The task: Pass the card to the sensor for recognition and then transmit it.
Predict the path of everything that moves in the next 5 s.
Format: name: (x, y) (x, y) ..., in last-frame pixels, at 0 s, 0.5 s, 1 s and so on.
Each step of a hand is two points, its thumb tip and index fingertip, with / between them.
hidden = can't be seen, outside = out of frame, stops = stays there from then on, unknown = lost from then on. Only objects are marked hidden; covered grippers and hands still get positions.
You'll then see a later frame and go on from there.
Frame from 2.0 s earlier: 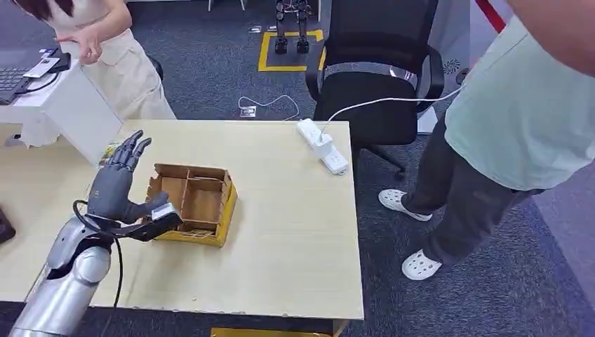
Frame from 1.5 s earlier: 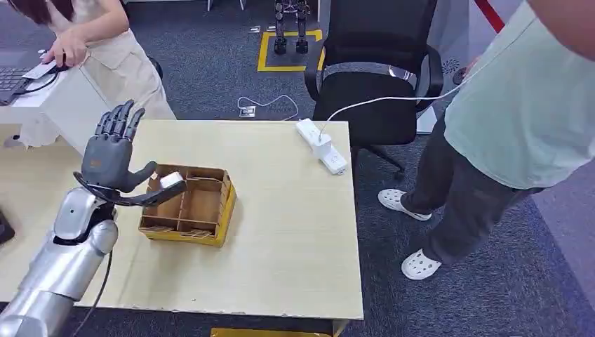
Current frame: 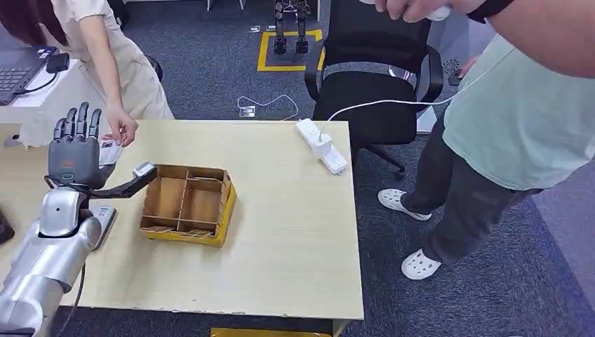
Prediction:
white card: (105, 151) (103, 153) (100, 155) hidden hidden hidden (74, 202) (50, 145) (67, 131) (66, 100) (46, 74)
left robot hand: (112, 165)/(98, 111) (110, 159)/(102, 129) (105, 163)/(102, 153) (89, 208)/(88, 197) (89, 235)/(88, 225) (98, 238)/(96, 228) (81, 201)/(77, 192) (51, 148)/(46, 140) (71, 132)/(66, 125) (90, 134)/(55, 100) (109, 156)/(82, 108)
human hand (woman in white) on the left: (117, 140)/(124, 144) (117, 128)/(118, 133) (116, 116)/(114, 122) (111, 102)/(112, 109) (110, 96)/(112, 103) (111, 96)/(114, 104) (114, 90)/(115, 97) (75, 91)/(90, 110) (74, 111)/(79, 125) (75, 88)/(77, 98) (52, 61)/(51, 69)
human hand (operator, with watch) on the right: (383, 0)/(379, 9) (393, 4)/(381, 23) (406, 22)/(386, 48) (427, 94)/(407, 119) (429, 140)/(409, 164) (427, 95)/(413, 121) (418, 6)/(413, 32) (379, 1)/(369, 10) (393, 0)/(386, 2) outside outside

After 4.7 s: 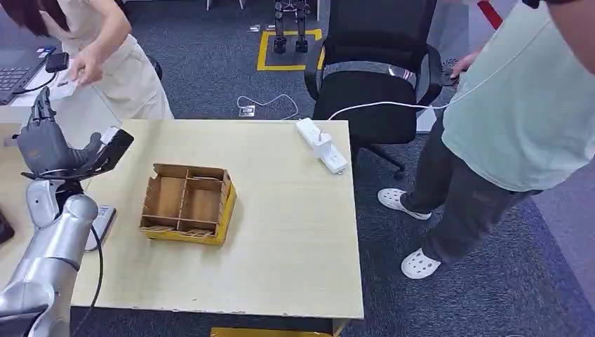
white card: (63, 86) (34, 66) stops
yellow patterned card: (195, 235) (195, 235) (195, 235) (195, 235) (195, 235) (195, 235) (195, 235) (195, 235) (196, 237) (192, 241) (117, 172)
left robot hand: (97, 136)/(46, 89) (117, 169)/(105, 121) (87, 258)/(110, 191) (128, 253)/(145, 194) (168, 249)/(180, 198) (185, 248)/(195, 200) (186, 250)/(195, 202) (187, 257)/(201, 208) (184, 242)/(188, 230) (184, 242)/(188, 232) (105, 165)/(112, 154)
human hand (woman in white) on the left: (73, 75)/(76, 84) (38, 51)/(33, 59) (87, 49)/(92, 56) (99, 70)/(103, 77) (110, 90)/(113, 98) (114, 99)/(117, 106) stops
human hand (operator, with watch) on the right: outside outside outside outside (488, 2)/(479, 5) (494, 2)/(485, 4) (509, 2)/(500, 4) (502, 11)/(490, 31) (500, 19)/(485, 40) outside outside

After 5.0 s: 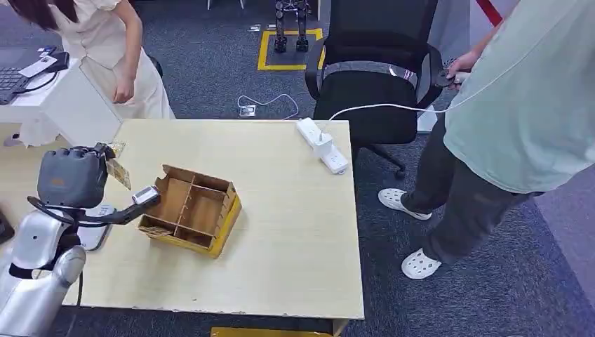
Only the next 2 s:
yellow patterned card: (117, 172) hidden (76, 124) (115, 125) (164, 127)
left robot hand: (105, 165)/(112, 154) (64, 121)/(65, 108) (57, 119)/(57, 107) outside outside
human hand (woman in white) on the left: (115, 96)/(115, 102) (99, 85)/(109, 115) (85, 116)/(96, 130) (120, 117)/(129, 128) (166, 111)/(174, 122)

